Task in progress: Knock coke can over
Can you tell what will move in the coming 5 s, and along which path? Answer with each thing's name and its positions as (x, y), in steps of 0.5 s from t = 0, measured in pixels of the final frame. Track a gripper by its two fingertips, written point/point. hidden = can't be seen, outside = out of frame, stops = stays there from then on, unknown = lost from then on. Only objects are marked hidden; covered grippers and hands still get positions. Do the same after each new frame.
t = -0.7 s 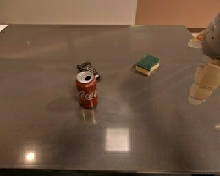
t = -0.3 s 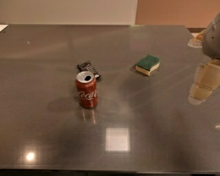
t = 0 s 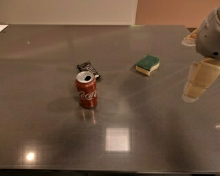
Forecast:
robot gripper: (188, 99)/(184, 43) (174, 96)/(171, 41) (157, 95)/(156, 42) (140, 95)/(141, 43) (123, 97)/(127, 47) (107, 99)/(114, 52) (95, 101)/(103, 54) (87, 104)/(96, 59) (82, 105)/(91, 64) (78, 102)/(86, 70) (77, 95)/(82, 78)

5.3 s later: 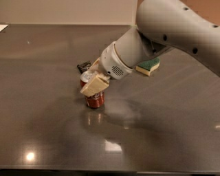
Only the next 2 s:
red Coca-Cola can: (92, 90) (106, 85) (119, 85) (124, 88) (130, 91)
robot gripper: (83, 92)/(87, 76) (96, 89)/(99, 73) (109, 90)/(111, 74) (116, 94)/(117, 78) (123, 97)/(123, 81)

